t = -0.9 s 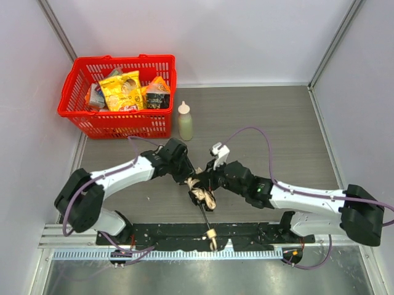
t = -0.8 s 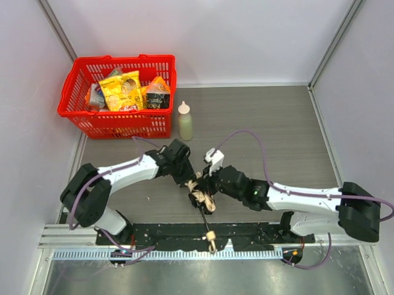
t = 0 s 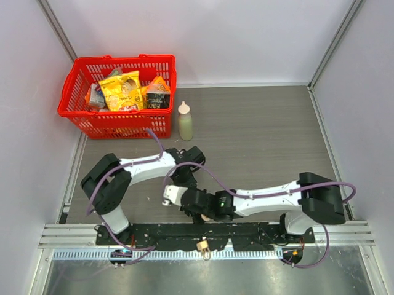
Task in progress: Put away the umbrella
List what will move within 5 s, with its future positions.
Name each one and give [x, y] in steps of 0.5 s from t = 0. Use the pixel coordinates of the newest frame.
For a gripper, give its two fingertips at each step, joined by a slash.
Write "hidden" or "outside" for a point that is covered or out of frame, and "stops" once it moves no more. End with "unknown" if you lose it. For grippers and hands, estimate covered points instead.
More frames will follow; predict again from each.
beige and black folding umbrella: [195, 208] [194, 210] [192, 211] [200, 205] [204, 200] [203, 188] [189, 159] [193, 167] [201, 170] [201, 180] [192, 184]
robot's left gripper: [185, 193]/[191, 190] [185, 194]/[191, 191] [185, 195]/[191, 193] [191, 190]/[198, 188] [207, 180]/[213, 177] [195, 170]/[201, 168] [189, 134]/[195, 137] [194, 153]/[199, 157] [207, 152]/[210, 155] [205, 160]/[207, 161] [180, 161]/[192, 160]
robot's right gripper: [187, 196]/[187, 196] [186, 197]/[186, 197] [186, 197]/[186, 197] [188, 205]/[188, 203] [174, 214]/[179, 198] [219, 175]/[233, 168] [221, 177]/[234, 171] [219, 177]/[232, 172] [209, 190]/[222, 180] [199, 182]/[210, 173] [190, 181]/[190, 181]

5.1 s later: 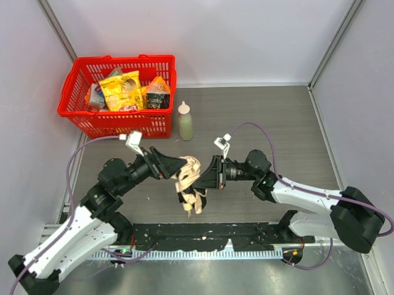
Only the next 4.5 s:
beige and black folding umbrella: [190, 185] [193, 196] [195, 194] [189, 193] [184, 191] [182, 191] [203, 173] [215, 152] [221, 131] [227, 111]
robot's left gripper: [175, 158]/[186, 159] [194, 157]/[192, 167] [187, 160]/[185, 176] [190, 162]/[190, 166] [174, 161]/[179, 160] [170, 165]/[176, 163] [147, 154]/[163, 147] [159, 159]/[174, 156] [166, 164]/[177, 165] [162, 163]/[172, 164]
robot's right gripper: [192, 185]/[192, 185] [193, 192]/[193, 192] [195, 191]/[194, 191] [193, 190]/[191, 189] [195, 177]/[202, 169] [172, 193]/[182, 182] [197, 173]/[200, 173] [239, 121]/[242, 124] [245, 114]/[256, 121] [254, 135]/[271, 137]

